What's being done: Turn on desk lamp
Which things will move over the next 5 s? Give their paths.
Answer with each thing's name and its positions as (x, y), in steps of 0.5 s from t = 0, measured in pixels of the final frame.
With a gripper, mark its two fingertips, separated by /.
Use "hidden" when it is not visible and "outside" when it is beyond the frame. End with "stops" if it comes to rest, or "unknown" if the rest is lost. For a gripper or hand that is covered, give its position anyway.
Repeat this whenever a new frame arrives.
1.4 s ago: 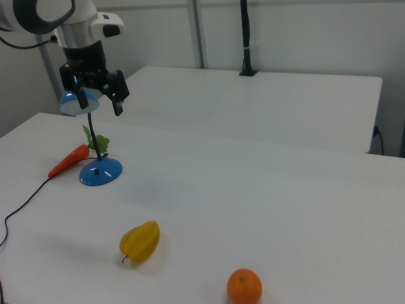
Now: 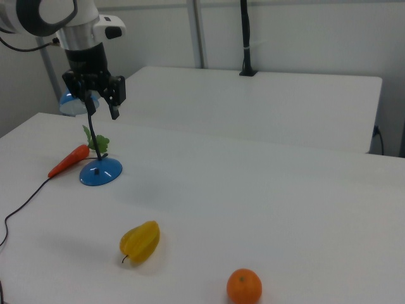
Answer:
gripper: (116, 117)/(94, 114) (104, 118)/(103, 118) (101, 122)/(100, 122) (98, 131)/(97, 130) (100, 140)/(99, 140) (94, 144)/(94, 144) (98, 154)/(98, 154) (98, 162)/(98, 162) (97, 166)/(97, 166) (99, 170)/(98, 170) (99, 170)/(99, 170)

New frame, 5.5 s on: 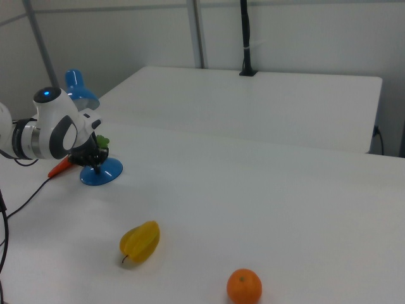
gripper: (99, 170)/(99, 170) (99, 169)/(98, 169) (99, 169)/(98, 169) (99, 169)/(98, 169) (100, 168)/(100, 168) (103, 161)/(103, 162) (99, 165)/(91, 167) (96, 147)/(65, 150) (90, 135)/(59, 133) (103, 126)/(74, 119) (109, 122)/(78, 117)

